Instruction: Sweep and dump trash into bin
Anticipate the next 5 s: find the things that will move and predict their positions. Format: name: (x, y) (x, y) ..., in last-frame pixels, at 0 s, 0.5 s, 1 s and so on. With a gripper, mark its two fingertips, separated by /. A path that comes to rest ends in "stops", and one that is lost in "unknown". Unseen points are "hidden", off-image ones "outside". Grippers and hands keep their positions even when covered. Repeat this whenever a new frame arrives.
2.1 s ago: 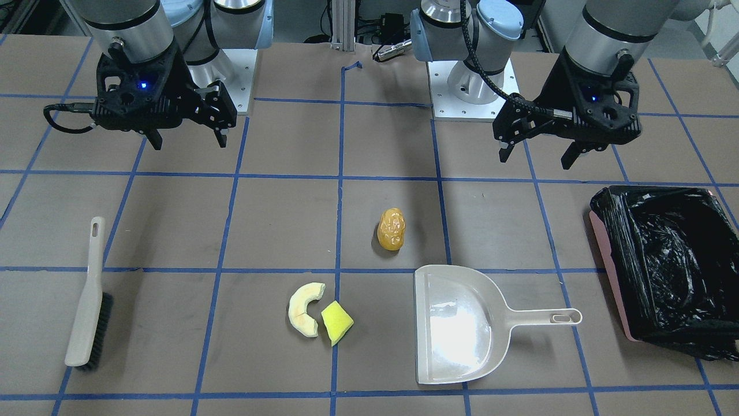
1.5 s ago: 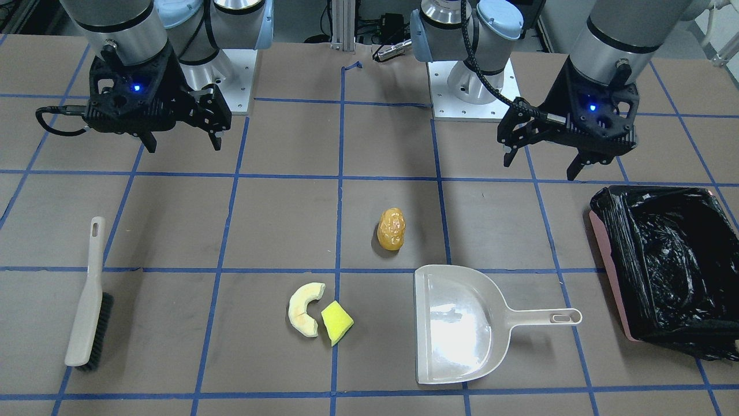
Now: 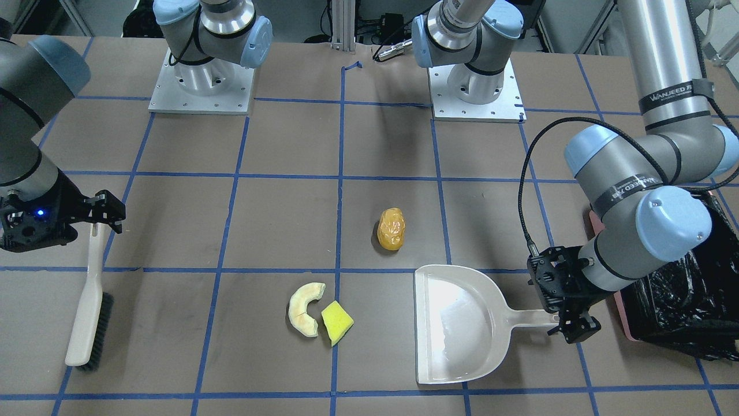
white hand brush: (89, 300) (89, 300) (89, 300) (97, 301) (135, 304) (173, 307) (224, 309) (272, 311) (325, 314) (372, 316) (353, 314)
white dustpan: (473, 324) (473, 324) (473, 324) (473, 324) (468, 326) (464, 329) (458, 329) (453, 327) (452, 324) (454, 321) (466, 320)
pale curved melon slice: (304, 310) (304, 310) (304, 310) (304, 310) (304, 310) (304, 310) (306, 309) (313, 309) (354, 305) (404, 300) (412, 298)
yellow sponge piece: (336, 322) (336, 322) (336, 322) (336, 322) (336, 322) (336, 322) (337, 322) (339, 322) (380, 308) (430, 291) (444, 290)
robot's left gripper: (550, 331)/(532, 285) (539, 334)/(523, 289) (530, 340)/(516, 295) (521, 340)/(507, 296) (511, 341)/(500, 300) (501, 327)/(498, 318) (491, 323)/(490, 319) stops
robot's right gripper: (118, 230)/(66, 240) (115, 240)/(67, 249) (118, 241)/(76, 248) (110, 246)/(90, 249) (108, 244)/(94, 245) (172, 245)/(158, 246) (246, 247)/(232, 246) (292, 248)/(280, 247) (339, 256)/(327, 254) (400, 260)/(388, 257) (435, 257)/(423, 254)

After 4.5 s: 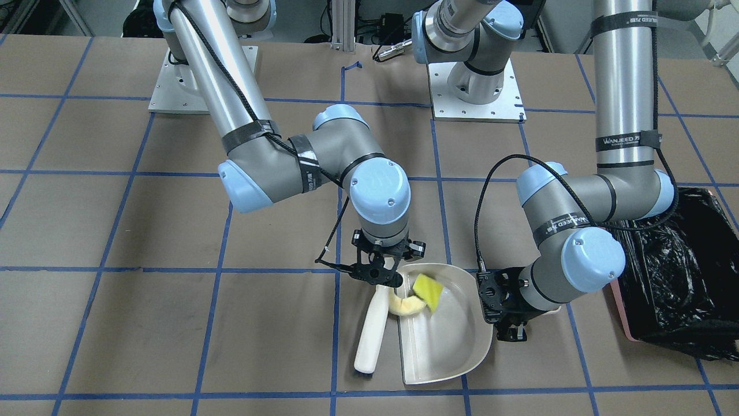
white hand brush: (374, 317) (355, 315) (336, 312) (320, 304) (314, 271) (308, 239) (329, 227) (348, 234) (362, 244) (381, 246) (411, 251)
white dustpan: (453, 321) (465, 320) (477, 320) (486, 315) (485, 296) (484, 276) (479, 268) stops
orange-brown potato: hidden hidden hidden (391, 229) (391, 229) (391, 229) (391, 229) (391, 229) (392, 229) (400, 229) (422, 231)
pale curved melon slice: (403, 300) (411, 298) (420, 295) (425, 292) (420, 282) (415, 273) (412, 269) (411, 267) (411, 267) (418, 269) (437, 276)
yellow sponge piece: (428, 291) (442, 290) (457, 289) (467, 284) (465, 266) (463, 249) (458, 241) stops
robot's left gripper: (488, 319)/(487, 315) (488, 319)/(487, 315) (495, 320)/(494, 316) (525, 316)/(524, 311) (514, 298)/(513, 294) (517, 280)/(517, 277) (509, 269)/(508, 265) stops
robot's right gripper: (396, 259)/(384, 257) (436, 258)/(424, 254) (395, 257)/(382, 253) (344, 242)/(330, 238) (326, 210)/(313, 206) (336, 189)/(324, 185) (359, 174)/(349, 170) (374, 192)/(363, 189) (380, 200)/(369, 198) (395, 198)/(384, 197) (426, 205)/(415, 203)

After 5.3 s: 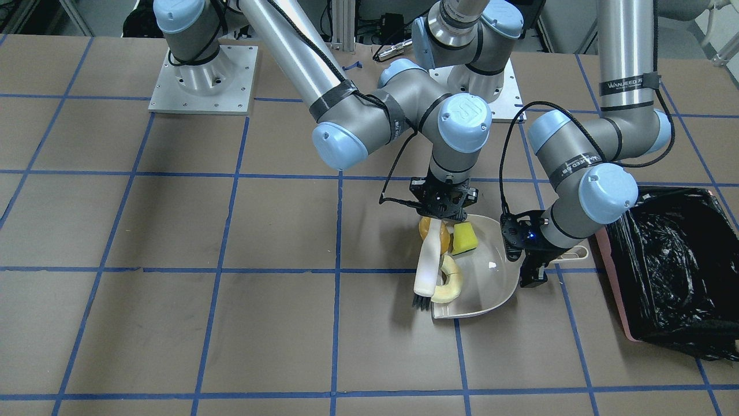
white hand brush: (430, 254) (420, 242) (411, 229) (398, 217) (391, 214) (399, 224) (420, 236) (413, 238) (387, 233) (329, 239) (214, 262)
orange-brown potato: (434, 232) (426, 234) (418, 236) (415, 237) (418, 237) (426, 237) (444, 237) (450, 237) stops
robot's right gripper: (442, 210)/(430, 207) (451, 204)/(439, 201) (436, 180)/(424, 177) (409, 162)/(399, 159) (399, 162)/(389, 160) (409, 173)/(399, 171) (438, 186)/(427, 183) (445, 188)/(434, 185) (423, 173)/(412, 170) (358, 177)/(346, 175) (240, 202)/(226, 199)

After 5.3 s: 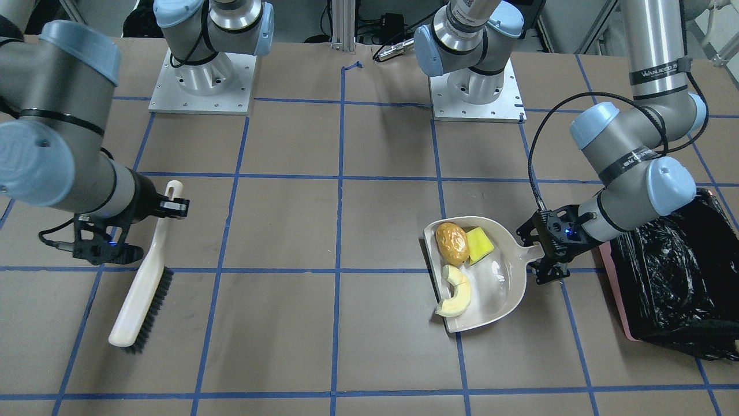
white hand brush: (147, 276) (124, 286) (101, 296) (84, 304) (86, 303) stops
white dustpan: (484, 270) (558, 255) (632, 240) (693, 223) (707, 204) (721, 185) (706, 216) (694, 242) (693, 249) (691, 257) (691, 261)
orange-brown potato: (451, 244) (524, 232) (597, 220) (653, 211) (647, 213) (641, 215) hidden hidden hidden hidden hidden
pale curved melon slice: (455, 294) (541, 281) (627, 269) (692, 261) (681, 263) (670, 266) (662, 269) hidden hidden hidden hidden
yellow sponge piece: (478, 244) (549, 228) (621, 213) (677, 203) (679, 213) (681, 223) hidden hidden hidden hidden hidden
robot's left gripper: (517, 263)/(516, 262) (570, 258)/(569, 257) (664, 232)/(663, 231) (733, 191)/(731, 190) outside outside outside outside outside outside outside
robot's right gripper: (182, 214)/(168, 212) (124, 235)/(109, 235) (108, 247)/(94, 247) (106, 248)/(92, 248) (109, 249)/(96, 249) (112, 249)/(92, 249) (114, 250)/(84, 249) (106, 244)/(60, 243) (87, 212)/(28, 208) (130, 201)/(71, 193) (179, 188)/(120, 182)

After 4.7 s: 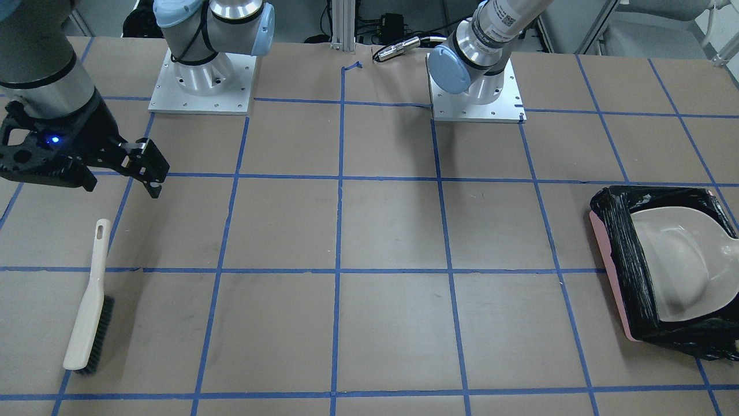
white dustpan: (691, 261) (691, 261) (691, 261) (691, 261) (696, 264) (701, 264) (699, 252) (650, 265) (568, 295) (524, 316) (501, 332)
robot's left gripper: outside outside outside/(735, 223) outside/(731, 236) outside outside outside outside (636, 276)/(634, 271) (568, 327)/(567, 323) (544, 338)/(542, 329)
robot's right gripper: (156, 194)/(97, 188) (193, 183)/(133, 179) (196, 173)/(135, 169) (198, 172)/(137, 169) (197, 175)/(137, 171) (198, 176)/(137, 172) (198, 180)/(139, 175) (193, 178)/(132, 173) (185, 176)/(124, 169) stops

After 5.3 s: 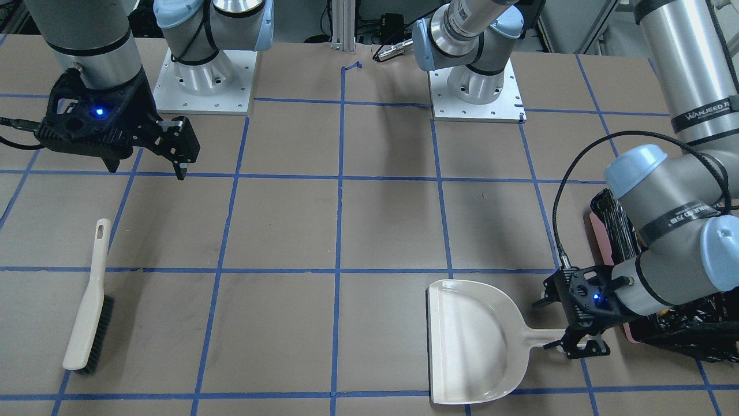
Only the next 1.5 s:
robot's left gripper: (543, 343)/(533, 310) (542, 309)/(513, 260) (563, 241)/(510, 210) (573, 185)/(514, 180)
robot's right gripper: (181, 176)/(119, 169) (180, 177)/(118, 169) (181, 173)/(119, 166) (206, 164)/(146, 162)

